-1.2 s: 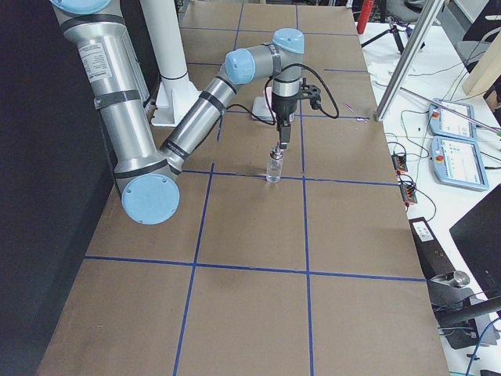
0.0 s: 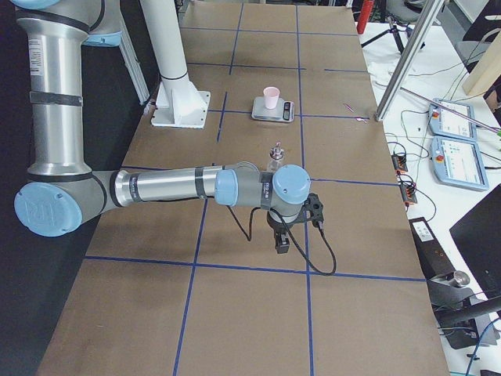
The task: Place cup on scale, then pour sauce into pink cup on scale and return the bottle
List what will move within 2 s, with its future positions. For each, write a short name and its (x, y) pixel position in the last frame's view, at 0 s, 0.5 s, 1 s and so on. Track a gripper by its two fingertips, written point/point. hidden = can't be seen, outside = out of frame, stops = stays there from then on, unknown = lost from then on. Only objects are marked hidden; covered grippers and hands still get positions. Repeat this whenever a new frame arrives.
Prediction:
robot's right gripper: (274, 219)/(278, 246) (274, 226)/(277, 253) (272, 229)/(275, 257) (271, 237)/(274, 265) (273, 237)/(276, 264)

